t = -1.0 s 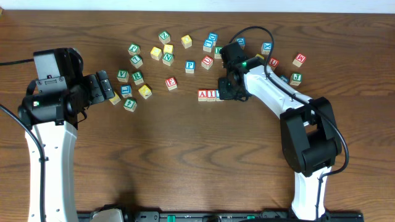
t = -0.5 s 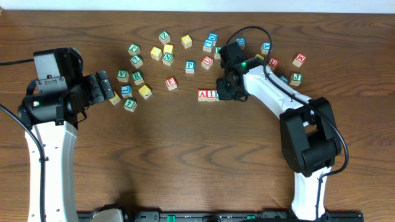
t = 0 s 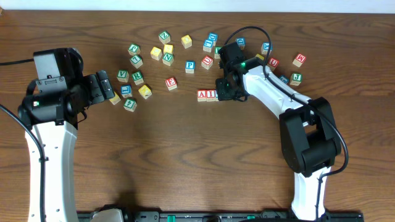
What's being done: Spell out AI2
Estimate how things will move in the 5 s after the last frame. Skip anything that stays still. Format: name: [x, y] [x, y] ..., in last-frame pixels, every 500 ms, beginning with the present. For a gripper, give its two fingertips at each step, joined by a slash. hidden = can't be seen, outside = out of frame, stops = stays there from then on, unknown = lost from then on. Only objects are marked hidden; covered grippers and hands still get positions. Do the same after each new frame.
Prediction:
left gripper: [109, 83]/[112, 94] [109, 83]/[112, 94] [109, 83]/[112, 94] [109, 83]/[112, 94] [109, 83]/[112, 94] [109, 83]/[112, 94] [109, 83]/[112, 94] [109, 83]/[112, 94] [109, 83]/[112, 94] [102, 98]/[115, 104] [94, 117]/[119, 116]
right gripper: [221, 101]/[221, 91] [243, 79]/[242, 67] [274, 84]/[272, 69] [295, 100]/[295, 70] [308, 110]/[340, 107] [301, 118]/[338, 121] [294, 122]/[329, 126] stops

